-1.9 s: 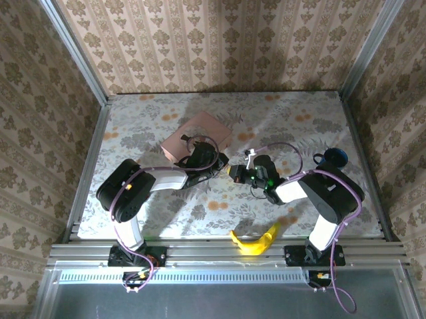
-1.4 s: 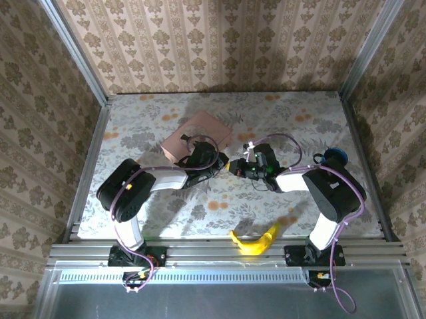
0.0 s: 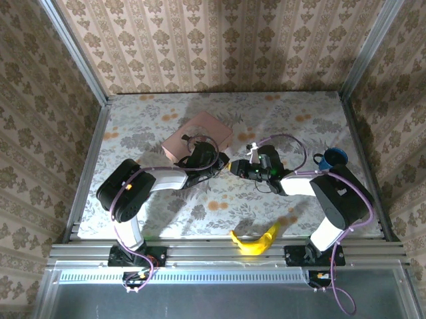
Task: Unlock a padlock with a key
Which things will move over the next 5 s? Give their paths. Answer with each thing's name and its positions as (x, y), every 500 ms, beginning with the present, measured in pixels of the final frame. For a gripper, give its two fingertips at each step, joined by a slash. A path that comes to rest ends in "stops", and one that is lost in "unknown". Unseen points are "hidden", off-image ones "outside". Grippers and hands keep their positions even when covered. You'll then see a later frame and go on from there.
pink tin box: (198, 141) (198, 141) (195, 140) (193, 140) (192, 140) (190, 138) (189, 136) (189, 136) (188, 136) (189, 135) (192, 138)
brass padlock: (220, 164) (220, 164) (219, 164) (217, 163) (216, 163) (215, 159) (214, 156) (214, 156) (213, 156) (213, 156) (213, 161)
robot's left gripper: (227, 163)/(230, 159) (226, 163)/(230, 159) (224, 162)/(228, 159) (217, 170)/(228, 157) (218, 165)/(229, 156) (211, 162)/(223, 153) (199, 161)/(211, 152) (206, 158)/(216, 149) (210, 155)/(217, 148) (214, 149)/(215, 147) (216, 154)/(218, 152)
robot's right gripper: (229, 165)/(233, 166) (229, 166)/(230, 166) (226, 165)/(226, 165) (224, 163)/(224, 163) (222, 161)/(222, 161) (221, 158)/(221, 158) (220, 156)/(220, 157) (219, 156)/(219, 156) (219, 156)/(219, 157) (218, 157)/(218, 157) (221, 156)/(223, 157)

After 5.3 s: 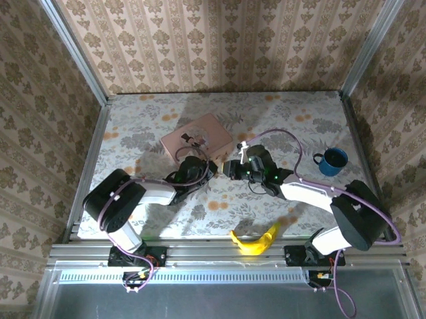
robot's right gripper: (223, 164)/(226, 164) (223, 183)/(230, 180) (214, 184)/(223, 177) (214, 179)/(221, 173) (216, 174)/(218, 172) (216, 171)/(217, 170) (217, 170)/(218, 170) (220, 164)/(220, 164) (220, 165)/(222, 164) (217, 179)/(221, 176) (214, 177)/(219, 173)

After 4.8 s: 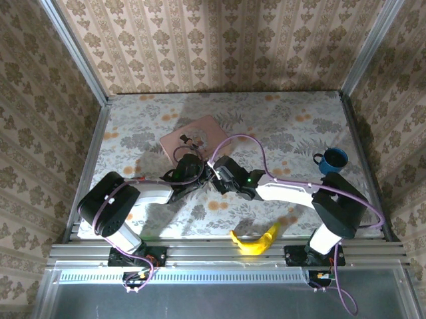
robot's left gripper: (216, 168)/(217, 166) (216, 168)/(217, 167) (216, 168)/(217, 166) (217, 170)/(220, 165) (214, 174)/(221, 162) (200, 173)/(214, 159) (191, 171)/(206, 158) (167, 167)/(185, 154) (151, 167)/(169, 153) (153, 166)/(173, 154) (155, 169)/(175, 158)
robot's right gripper: (214, 178)/(220, 173) (215, 176)/(219, 172) (217, 174)/(218, 174) (219, 173)/(220, 173) (218, 172)/(219, 172) (216, 172)/(218, 172) (216, 172)/(221, 171) (214, 166)/(223, 163) (211, 161)/(217, 159) (210, 162)/(216, 160) (210, 163)/(215, 162)

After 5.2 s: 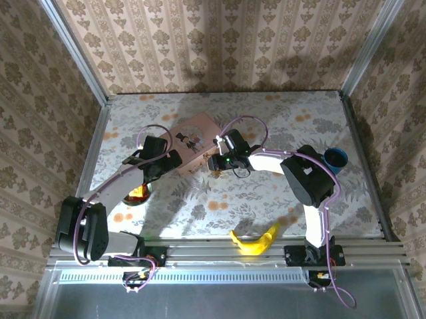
brass padlock: (213, 166) (212, 166) (211, 166) (210, 166) (210, 164) (211, 162) (213, 160) (214, 159) (214, 158) (217, 159) (221, 160)
small silver key: (218, 176) (214, 176) (211, 177) (208, 176) (207, 175) (206, 172) (208, 169) (209, 168) (209, 167) (212, 168) (215, 169)
robot's left gripper: (156, 169)/(176, 157) (156, 168)/(176, 157) (156, 169)/(176, 157) (157, 171)/(175, 158) (159, 171)/(177, 158) (160, 171)/(178, 158) (169, 159)/(192, 152) (170, 156)/(194, 153) (169, 157)/(193, 154) stops
robot's right gripper: (209, 163)/(214, 162) (209, 162)/(210, 162) (208, 161)/(209, 161) (208, 161)/(208, 161) (209, 160)/(209, 160) (211, 157)/(211, 157) (214, 154)/(214, 154) (215, 153)/(216, 153) (217, 151)/(217, 152) (218, 151)/(218, 151) (222, 152)/(223, 152)

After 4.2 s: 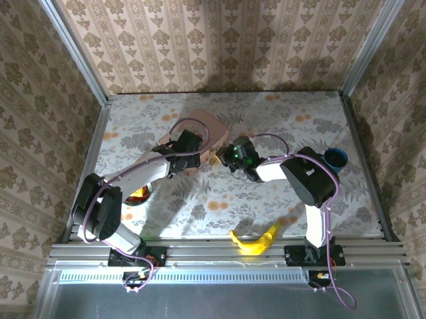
brass padlock: (214, 158) (218, 160) (222, 161) (230, 163) (246, 169) (259, 175) (260, 175) (254, 173) stops
small silver key: (210, 167) (213, 168) (217, 170) (226, 173) (244, 180) (261, 184) (263, 183) (259, 182) stops
robot's left gripper: (169, 157)/(193, 155) (168, 158)/(192, 156) (168, 159)/(191, 156) (161, 162)/(185, 156) (149, 157)/(170, 146) (152, 160)/(172, 148) (154, 161)/(174, 149) (158, 161)/(177, 149) (157, 159)/(175, 146) (154, 160)/(169, 145) (165, 152)/(175, 142)
robot's right gripper: (217, 151)/(217, 152) (220, 151)/(220, 152) (225, 156)/(225, 156) (232, 154)/(232, 155) (249, 166)/(249, 166) (263, 169)/(263, 169) (261, 166)/(263, 166) (246, 168)/(252, 167) (238, 158)/(250, 157) (228, 126)/(241, 127) (219, 126)/(229, 127)

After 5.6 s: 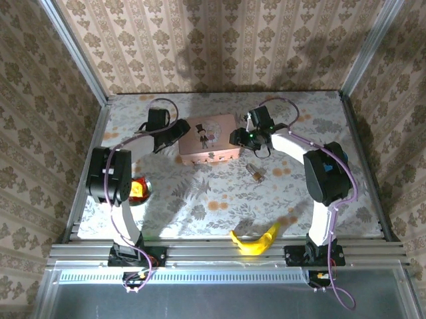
robot's left gripper: (180, 133)/(189, 125) (186, 128)/(197, 120) (160, 119)/(175, 107) (126, 141)/(148, 132) (110, 163)/(134, 153) (110, 169)/(134, 160) (115, 163)/(139, 157) (122, 158)/(145, 155) (126, 154)/(149, 153) (132, 144)/(154, 146) (134, 146)/(156, 149)
robot's right gripper: (231, 139)/(240, 142) (233, 141)/(245, 144) (247, 131)/(263, 133) (275, 142)/(300, 145) (292, 154)/(319, 159) (291, 163)/(317, 166) (289, 160)/(315, 158) (291, 158)/(316, 157) (291, 153)/(316, 152) (293, 152)/(318, 152) (289, 153)/(311, 153)

